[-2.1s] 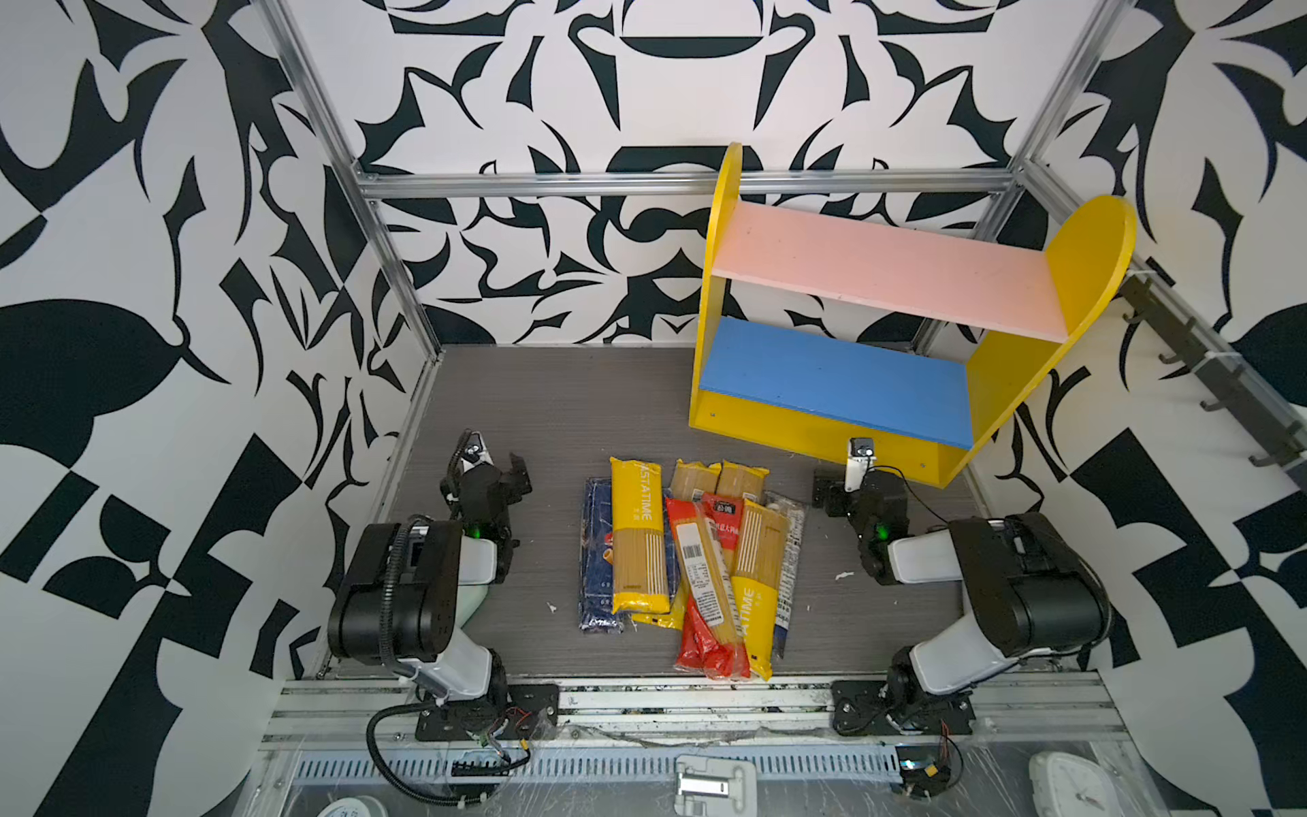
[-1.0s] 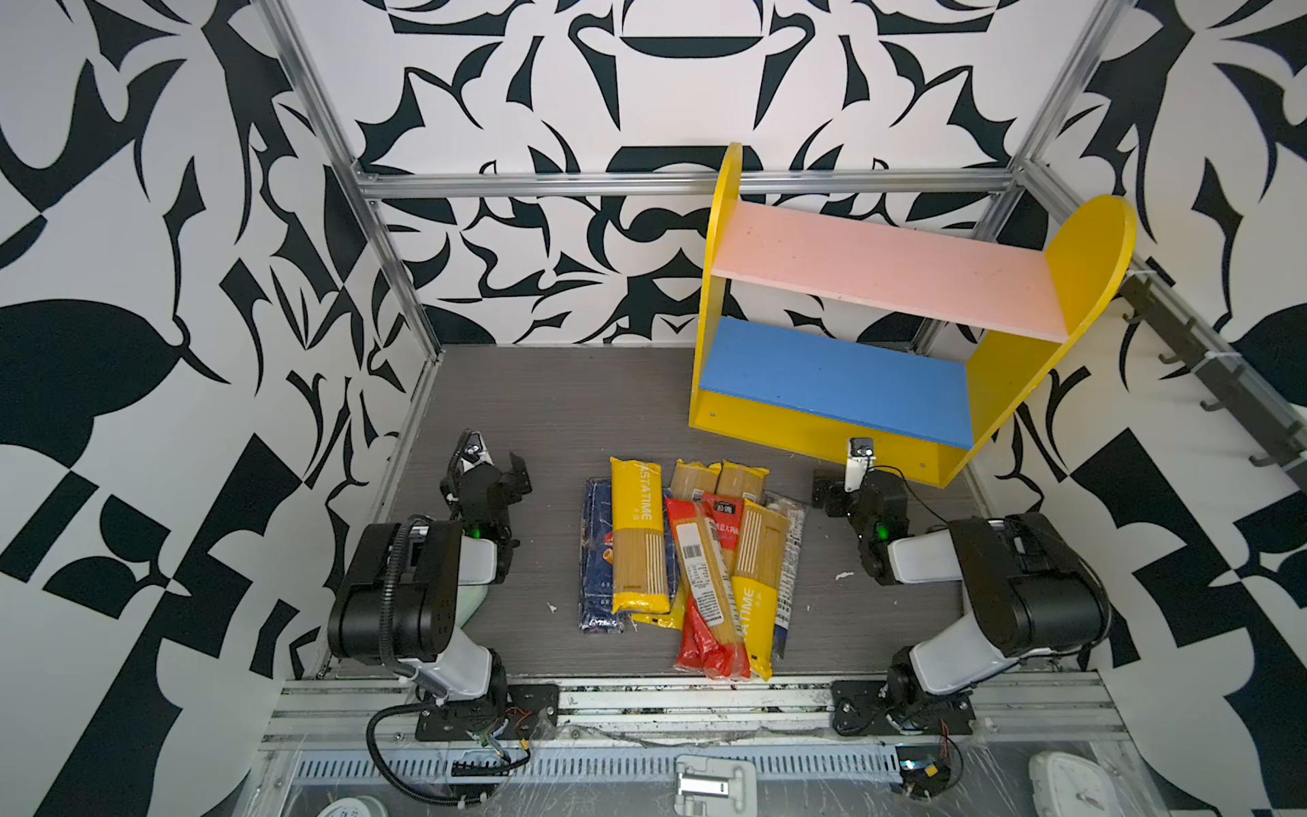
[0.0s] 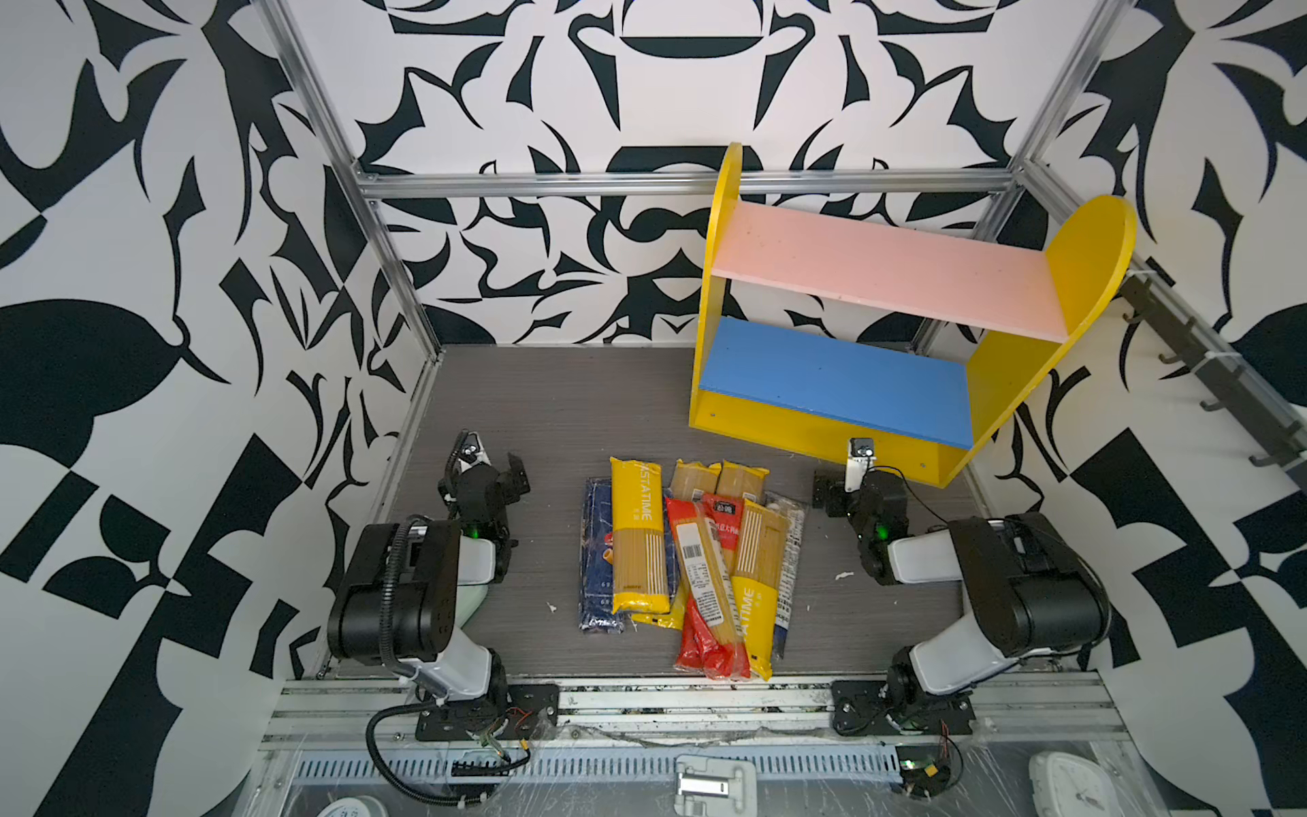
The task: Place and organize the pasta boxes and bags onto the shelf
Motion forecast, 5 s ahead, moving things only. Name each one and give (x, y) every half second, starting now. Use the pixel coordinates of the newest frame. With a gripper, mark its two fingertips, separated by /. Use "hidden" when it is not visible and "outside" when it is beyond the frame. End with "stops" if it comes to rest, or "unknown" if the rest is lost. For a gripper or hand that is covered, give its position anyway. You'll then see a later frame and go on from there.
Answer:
red spaghetti bag with white label: (707, 586) (707, 586) (707, 586) (707, 586) (707, 586) (707, 586) (707, 586) (707, 586) (712, 584) (745, 551) (802, 488)
robot's left gripper: (456, 470)/(507, 455) (451, 456)/(504, 441) (494, 427)/(551, 418) (532, 474)/(592, 467) (549, 483)/(609, 479) (546, 481)/(607, 477) (545, 486)/(606, 482) stops
robot's right gripper: (818, 472)/(868, 471) (834, 453)/(883, 456) (808, 440)/(865, 439) (773, 491)/(830, 475) (760, 558)/(811, 545) (720, 628)/(766, 603) (697, 647)/(741, 622) (702, 643)/(720, 634) (709, 640)/(721, 636) (740, 605)/(751, 602) (795, 533)/(808, 532)

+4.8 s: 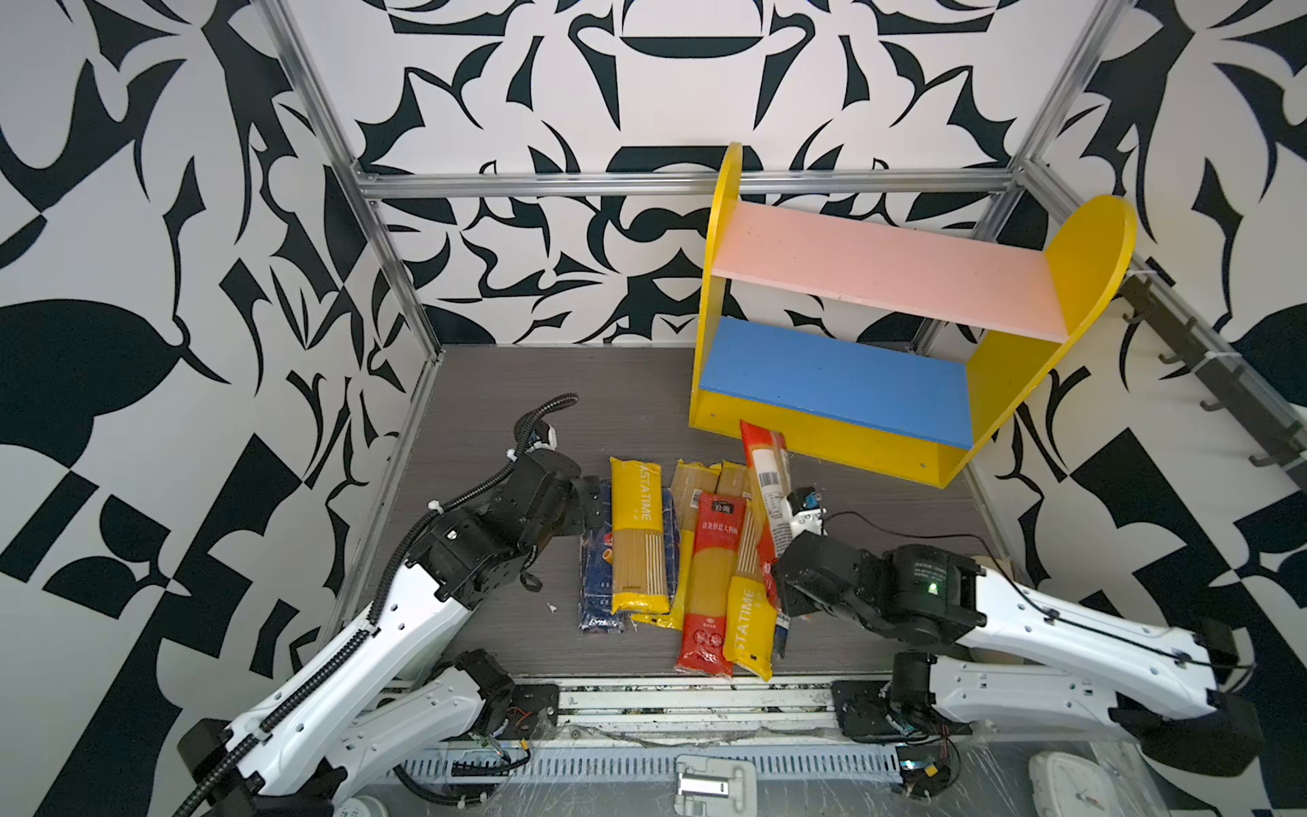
red spaghetti bag with white label: (776, 517) (841, 445) (877, 427) (904, 415) (915, 413) (923, 401) (932, 400) stops
robot's left gripper: (535, 491)/(597, 487) (547, 487)/(608, 485) (559, 475)/(619, 477) (560, 471)/(620, 474) (561, 467)/(621, 473) (565, 460)/(626, 467) (567, 457)/(627, 465) (563, 459)/(624, 468) (555, 459)/(617, 467) (541, 468)/(604, 474) (517, 484)/(582, 487)
robot's right gripper: (773, 569)/(786, 566) (825, 494)/(839, 493) (857, 473)/(870, 474) (886, 458)/(900, 460) (898, 457)/(912, 459) (908, 433)/(921, 434) (923, 435)/(936, 436) (921, 411)/(958, 419) (921, 413)/(968, 426) (913, 428)/(965, 444) (870, 448)/(931, 458)

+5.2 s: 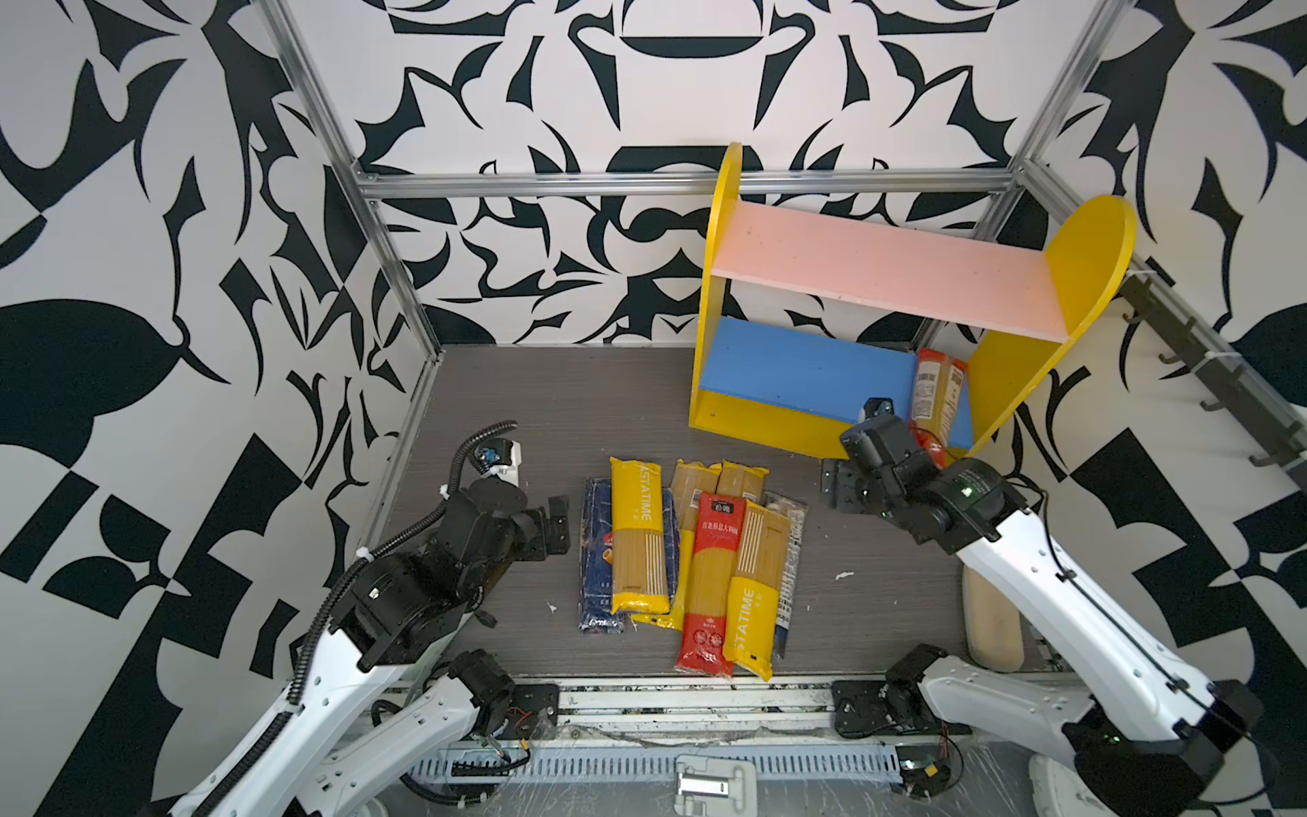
yellow Pastatime spaghetti bag: (758, 588) (758, 588) (758, 588) (758, 588) (761, 591) (769, 591) (796, 558) (838, 489) (861, 448) (872, 419) (885, 406)
robot's left gripper: (503, 499)/(568, 500) (516, 528)/(576, 523) (577, 526)/(626, 518) (588, 525)/(640, 516) (608, 503)/(662, 502) (614, 492)/(668, 493) (605, 486)/(660, 487) (604, 477)/(660, 481) (611, 467)/(667, 473) (620, 461)/(676, 469) (624, 456)/(680, 467)
robot's right gripper: (828, 477)/(888, 481) (767, 556)/(819, 549) (729, 605)/(780, 594) (725, 614)/(776, 611) (727, 618)/(757, 620) (759, 619)/(775, 621) (781, 581)/(798, 583) (824, 514)/(842, 516) (858, 467)/(876, 469) (860, 439)/(877, 441) (872, 425)/(888, 429)

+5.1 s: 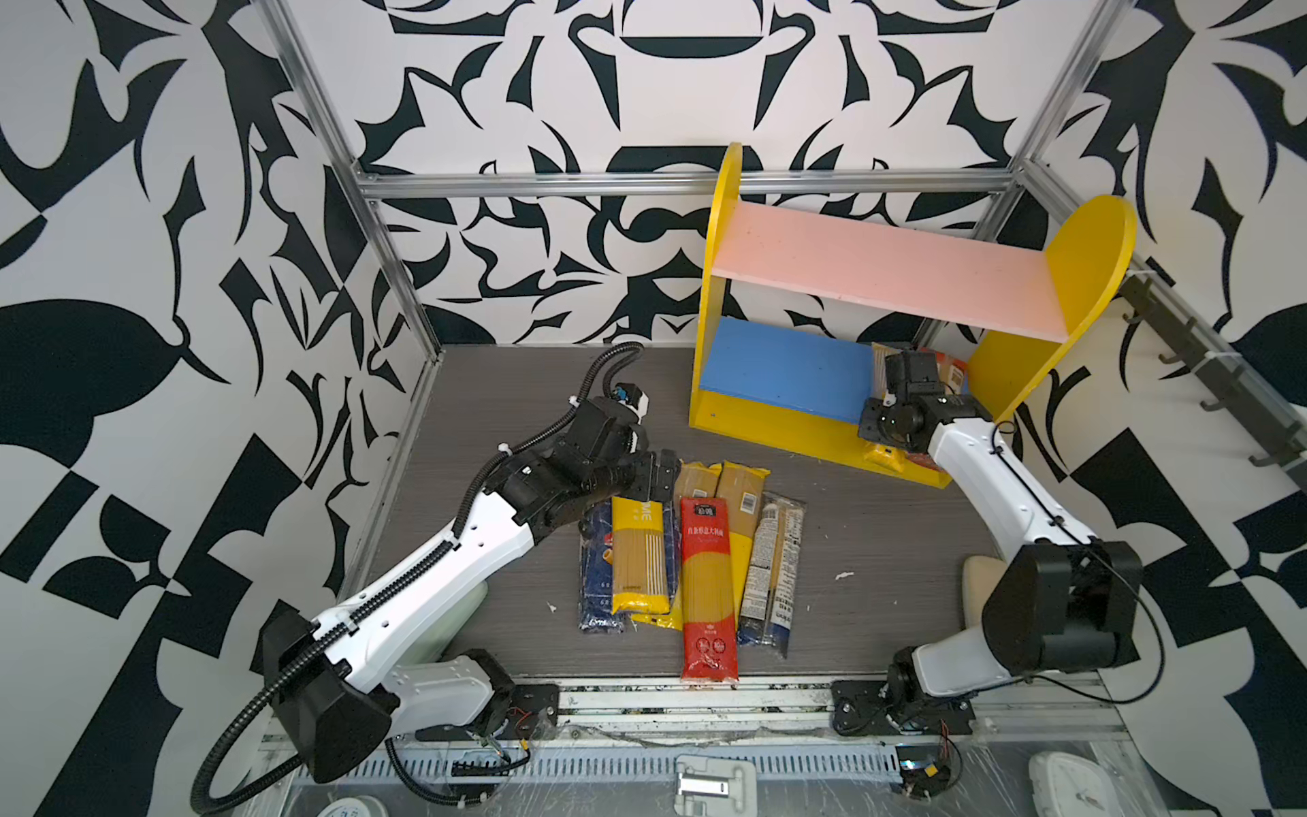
robot's left gripper: (624, 457)/(680, 468) (627, 455)/(683, 465) (628, 454)/(683, 465) (628, 454)/(683, 465) (615, 463)/(671, 472) (583, 520)/(641, 523) (591, 573)/(653, 582) (600, 587)/(662, 593) (615, 576)/(677, 582) stops
robot's right gripper: (874, 424)/(890, 428) (880, 414)/(895, 418) (877, 412)/(900, 418) (872, 396)/(911, 408) (875, 397)/(930, 417) (878, 420)/(935, 442) (860, 444)/(918, 461) (836, 513)/(889, 522) (837, 556)/(888, 565) (828, 551)/(878, 559) (825, 548)/(876, 555)

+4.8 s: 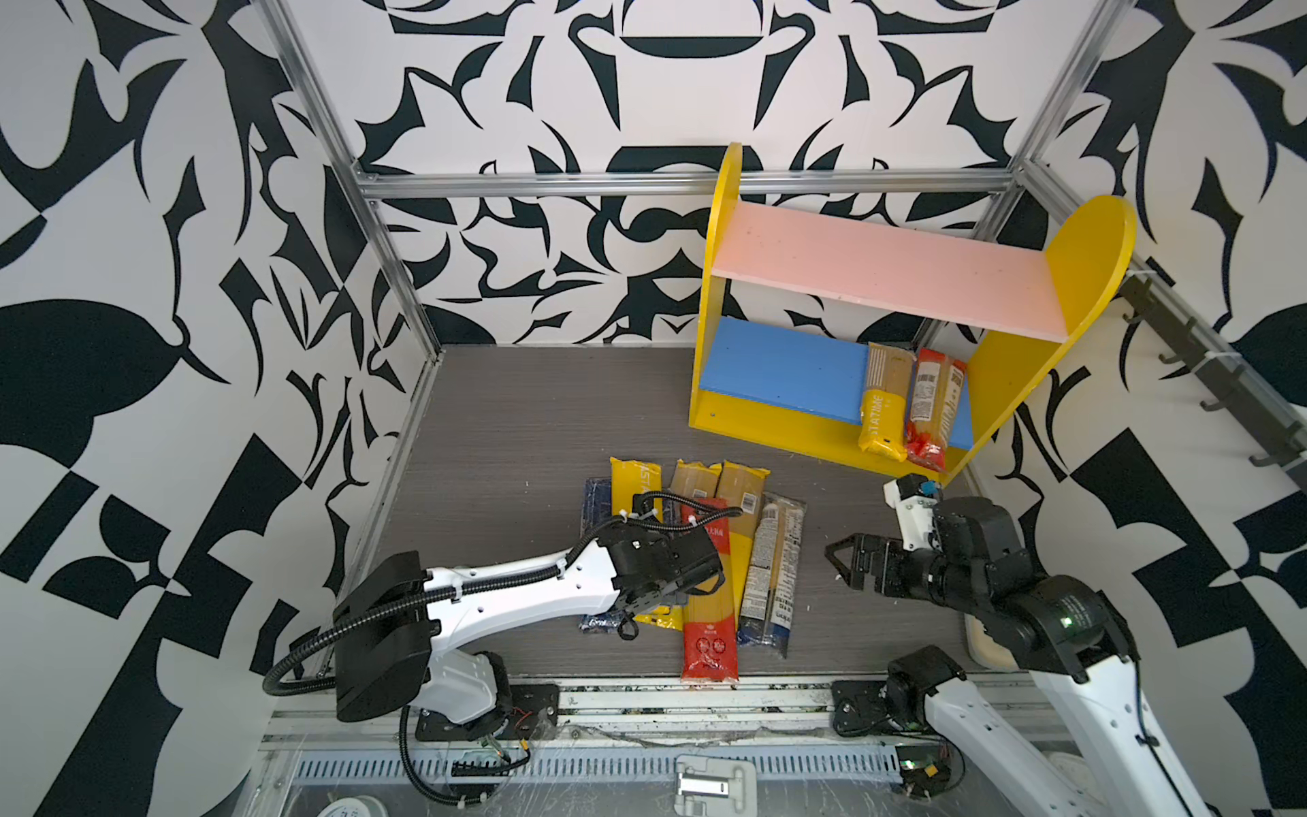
yellow spaghetti bag with clear window: (639, 535) (639, 535) (643, 531) (653, 515) (676, 468) (715, 433) (734, 404) (743, 376) (749, 359) (754, 356) (755, 369)
robot's left gripper: (610, 573)/(669, 576) (621, 571)/(659, 574) (626, 565)/(646, 567) (634, 550)/(653, 556) (659, 505)/(678, 511) (697, 473)/(715, 481) (714, 435)/(730, 443) (726, 398)/(742, 404) (734, 388)/(750, 394) (740, 378)/(756, 384) (735, 352)/(777, 366)
robot's right gripper: (826, 550)/(876, 558) (826, 546)/(877, 552) (825, 544)/(876, 550) (823, 537)/(873, 544) (824, 528)/(874, 533) (832, 517)/(883, 523) (844, 511)/(899, 517) (852, 507)/(910, 515) (856, 507)/(915, 515) (861, 504)/(922, 510) (865, 506)/(927, 512)

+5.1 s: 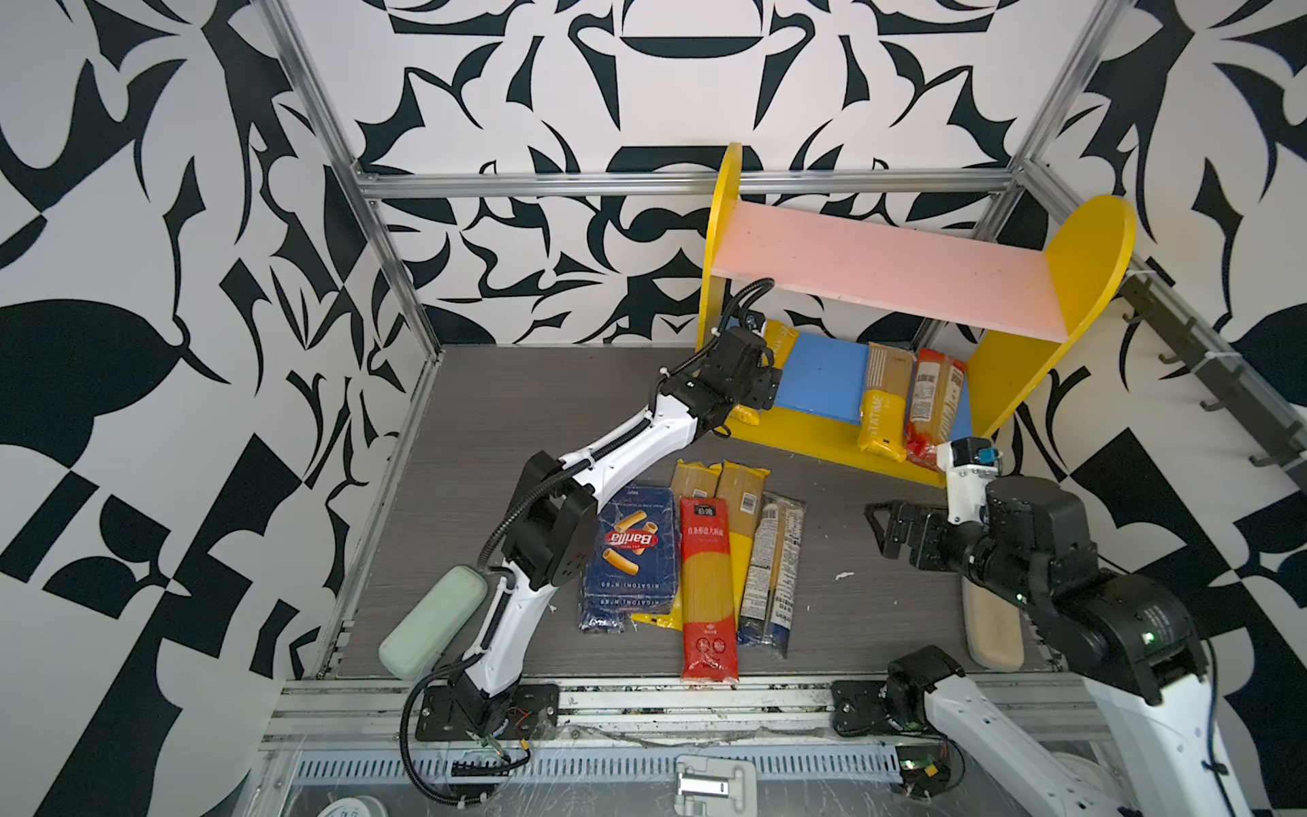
red spaghetti bag with black logo: (707, 588) (707, 588) (707, 588) (707, 588) (707, 588) (707, 588) (707, 588) (707, 588) (708, 587) (720, 578) (741, 560)
robot's left gripper: (731, 360)/(773, 373) (703, 398)/(749, 414) (590, 460)/(650, 469) (539, 494)/(602, 495) (527, 500)/(591, 503) (514, 510)/(579, 512) (510, 513)/(576, 514) stops
robot's right gripper: (865, 507)/(927, 513) (861, 518)/(917, 528) (838, 551)/(889, 565) (781, 556)/(832, 563) (742, 569)/(792, 567) (691, 596)/(742, 585) (676, 627)/(730, 612) (685, 636)/(741, 624) (692, 643)/(732, 633) (718, 638)/(734, 635) (753, 601)/(768, 600)

